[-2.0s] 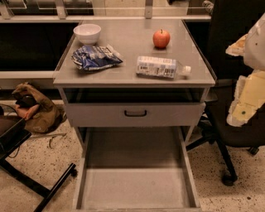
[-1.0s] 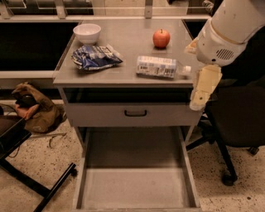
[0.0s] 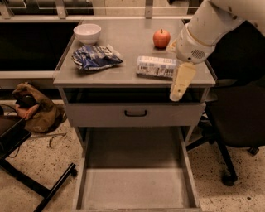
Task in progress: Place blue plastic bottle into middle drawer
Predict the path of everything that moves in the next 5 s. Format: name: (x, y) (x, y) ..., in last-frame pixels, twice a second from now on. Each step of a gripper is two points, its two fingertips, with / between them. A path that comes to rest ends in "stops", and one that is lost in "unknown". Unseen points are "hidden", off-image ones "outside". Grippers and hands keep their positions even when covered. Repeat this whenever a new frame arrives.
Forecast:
clear plastic bottle with label: (162, 68) (162, 68) (162, 68) (162, 68) (162, 68) (164, 65) (166, 63) (171, 69) (175, 87) (179, 104) (181, 111)
robot gripper with yellow fingers: (174, 99)/(167, 49) (163, 84)/(163, 38) (157, 75)/(162, 31) (158, 75)/(165, 37) (158, 75)/(167, 43) (159, 71)/(165, 49) (159, 68)/(162, 54) (164, 74)/(169, 58) (170, 93)/(175, 77) (174, 110)/(180, 93) (176, 116)/(181, 100)

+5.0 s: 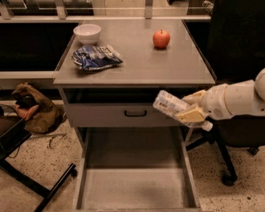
clear plastic bottle with label: (181, 111) (182, 127) (182, 144) (179, 148) (171, 159) (161, 168) (158, 169) (142, 172) (130, 175) stops
robot gripper with yellow fingers: (176, 116)/(181, 100) (176, 133)/(182, 116) (176, 149)/(182, 133) (174, 153)/(179, 137) (167, 164)/(173, 148) (158, 174)/(163, 158) (154, 175)/(161, 159) (138, 179)/(145, 164) (125, 181)/(133, 167) stops

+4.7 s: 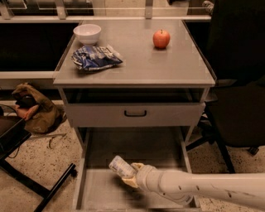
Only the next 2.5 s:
clear plastic bottle with label: (128, 173) (131, 176) (134, 179) (136, 181) stops
robot gripper with yellow fingers: (123, 179)/(132, 165) (125, 181)/(134, 168) (128, 183)/(137, 170) (129, 185)/(139, 172) stops

